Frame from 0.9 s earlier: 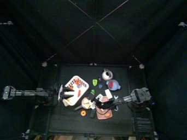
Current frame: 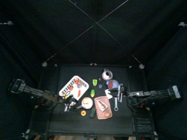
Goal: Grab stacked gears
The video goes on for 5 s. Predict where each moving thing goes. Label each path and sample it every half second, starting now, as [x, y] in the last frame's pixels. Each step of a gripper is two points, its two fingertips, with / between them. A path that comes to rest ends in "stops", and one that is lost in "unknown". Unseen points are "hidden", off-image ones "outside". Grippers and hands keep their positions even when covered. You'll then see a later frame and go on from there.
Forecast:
left gripper: [78, 101]/[76, 106] [84, 109]/[82, 114] [84, 112]/[82, 117] [85, 112]/[82, 116] [85, 112]/[82, 116] [85, 111]/[82, 116] [85, 111]/[82, 116] [85, 112]/[83, 115] [84, 112]/[83, 115] stops
right gripper: [109, 90]/[108, 94] [108, 93]/[107, 96] [106, 94]/[106, 97] stops

